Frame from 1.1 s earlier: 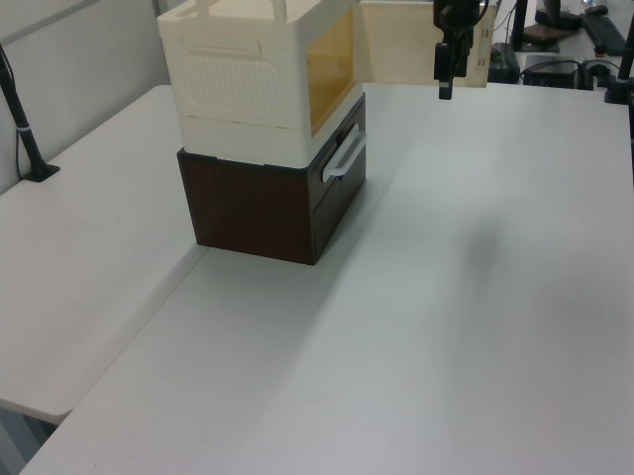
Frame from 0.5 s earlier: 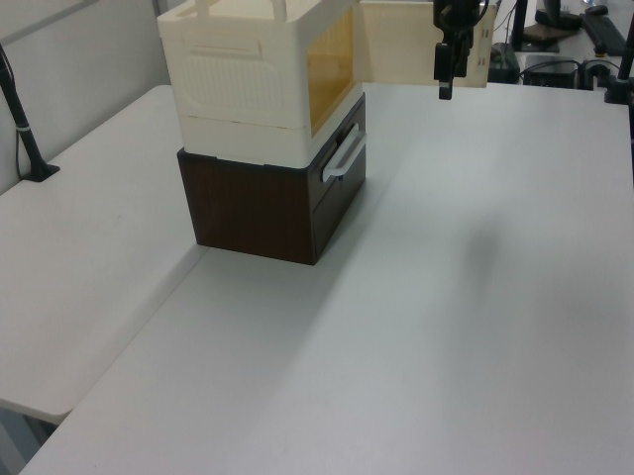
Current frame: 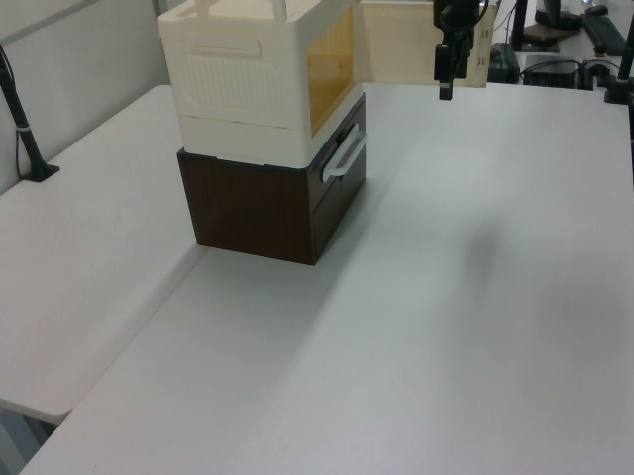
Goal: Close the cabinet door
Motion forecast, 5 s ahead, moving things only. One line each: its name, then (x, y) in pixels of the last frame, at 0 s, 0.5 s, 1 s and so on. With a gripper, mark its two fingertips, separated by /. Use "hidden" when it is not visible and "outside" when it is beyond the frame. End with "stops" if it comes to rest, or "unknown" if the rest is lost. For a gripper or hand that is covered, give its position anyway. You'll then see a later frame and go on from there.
cream cabinet door: (424, 44) (424, 44) (424, 44) (424, 44) (424, 44) (424, 44) (415, 50) (353, 62) (333, 65) stops
gripper: (459, 79)/(446, 100) (453, 94)/(451, 98) (455, 79)/(454, 79) (474, 1)/(473, 1) outside outside (444, 21)/(444, 21) (421, 38)/(421, 38) (399, 48)/(399, 48) (389, 82)/(389, 83) (439, 101)/(438, 102)

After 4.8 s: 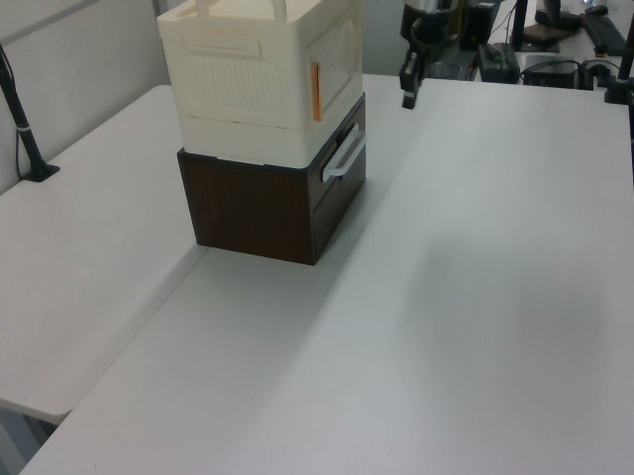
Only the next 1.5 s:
gripper: (408, 107)/(408, 108) (464, 81)/(461, 86) (476, 66)/(464, 88) (473, 70)/(462, 93)

